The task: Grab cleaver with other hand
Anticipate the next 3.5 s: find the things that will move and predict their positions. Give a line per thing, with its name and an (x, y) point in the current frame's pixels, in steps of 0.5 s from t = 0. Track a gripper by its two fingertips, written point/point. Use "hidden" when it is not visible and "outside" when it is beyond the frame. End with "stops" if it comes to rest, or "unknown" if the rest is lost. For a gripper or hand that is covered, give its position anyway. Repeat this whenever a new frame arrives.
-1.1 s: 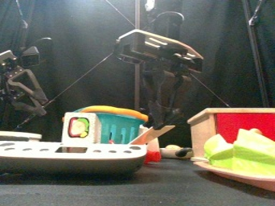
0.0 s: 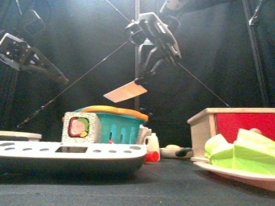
toy cleaver with black handle: (130, 89) (128, 84) (125, 78) (122, 73) (121, 71) stops
robot's left gripper: (68, 80)/(61, 76) (88, 74)/(79, 77) (82, 61)/(67, 67) (86, 57)/(75, 64) (96, 64)/(87, 72) (101, 68)/(95, 75) stops
robot's right gripper: (140, 71)/(145, 77) (146, 63)/(147, 72) (146, 58)/(147, 67) (143, 54)/(144, 63) (143, 53)/(144, 63) (144, 52)/(145, 62) (143, 52)/(144, 62) (141, 43)/(143, 68)

